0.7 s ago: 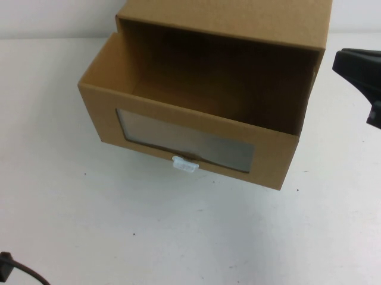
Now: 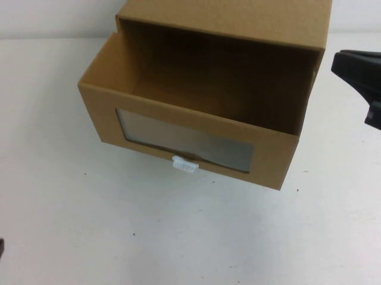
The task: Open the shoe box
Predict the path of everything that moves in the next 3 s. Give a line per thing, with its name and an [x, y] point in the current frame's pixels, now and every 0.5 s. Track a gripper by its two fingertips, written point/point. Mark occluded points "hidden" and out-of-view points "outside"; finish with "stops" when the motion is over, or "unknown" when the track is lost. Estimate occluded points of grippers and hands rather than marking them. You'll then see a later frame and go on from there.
robot's left gripper: [10, 218]/[10, 218] [8, 237]/[8, 237] [7, 240]/[7, 240] outside/[0, 247] stops
robot's right gripper: [344, 59]/[344, 59] [337, 66]/[337, 66] [335, 73]/[335, 73] outside outside outside outside

